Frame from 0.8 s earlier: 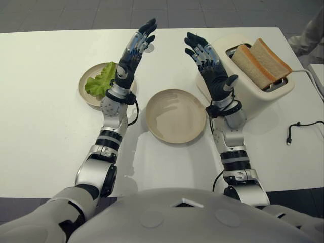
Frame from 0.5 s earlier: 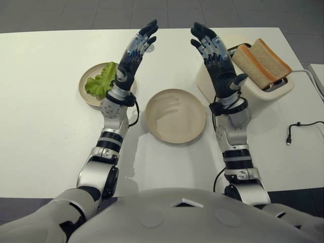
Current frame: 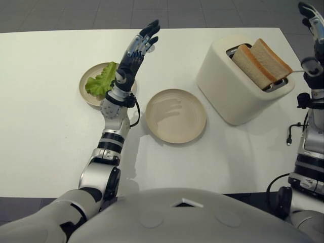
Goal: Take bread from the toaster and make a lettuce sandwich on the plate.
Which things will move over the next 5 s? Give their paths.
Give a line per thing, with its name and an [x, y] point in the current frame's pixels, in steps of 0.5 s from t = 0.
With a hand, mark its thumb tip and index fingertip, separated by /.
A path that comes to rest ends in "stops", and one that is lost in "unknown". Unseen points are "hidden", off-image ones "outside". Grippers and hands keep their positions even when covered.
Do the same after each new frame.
bread slice: [264, 66] [268, 61] [287, 43] [258, 39] [189, 100] [170, 117] [165, 122] stops
bread slice: [251, 71] [251, 71] [252, 71] [252, 71] [252, 71] [254, 71] [255, 70] [253, 71] [252, 71] [256, 66] [263, 50]
green lettuce leaf: [103, 82] [103, 82] [103, 83] [104, 79] [105, 77] [128, 84] [154, 96] [169, 114] stops
beige plate: [176, 116] [176, 116] [176, 116] [176, 116] [176, 115] [171, 119] [166, 123] stops
left robot hand: [118, 73]/[157, 20] [120, 77]/[148, 23] [111, 66]/[107, 19] [110, 96]/[100, 75] [108, 87]/[104, 63] [125, 93]/[131, 67] [147, 108]/[161, 79] [159, 131]/[175, 101] [151, 128]/[176, 91] [150, 125]/[174, 88] [145, 122]/[171, 84]
right robot hand: [305, 62]/[300, 4] [290, 63]/[295, 33] [304, 43]/[318, 30] [288, 47]/[299, 22] [202, 95]/[206, 82] [198, 92]/[193, 72] [218, 81]/[201, 45] [260, 81]/[223, 20] [293, 80]/[273, 10] [261, 78]/[268, 47] [271, 55]/[286, 38]

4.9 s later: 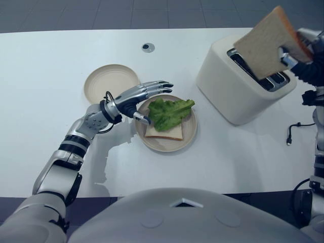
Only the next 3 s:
bread slice: [165, 123] [164, 123] [164, 123] [164, 120] [164, 116] [164, 113] [164, 113]
bread slice: [272, 43] [225, 77] [178, 110] [168, 114] [166, 111] stops
green lettuce leaf: [169, 113] [168, 113] [167, 113] [166, 110] [164, 105] [164, 101] [164, 101]
beige plate: [166, 123] [165, 123] [165, 123] [164, 121] [164, 117] [164, 114] [164, 114]
left robot hand: [149, 123]/[173, 85] [130, 117]/[166, 79] [110, 112]/[160, 73] [123, 121]/[167, 84] [143, 133]/[178, 99] [154, 147]/[179, 120] [131, 171]/[140, 165]
right robot hand: [281, 49]/[297, 32] [231, 77]/[241, 62] [182, 105]/[184, 91] [178, 101]/[173, 83] [184, 89]/[173, 66] [191, 96]/[175, 72] [194, 177]/[187, 169]

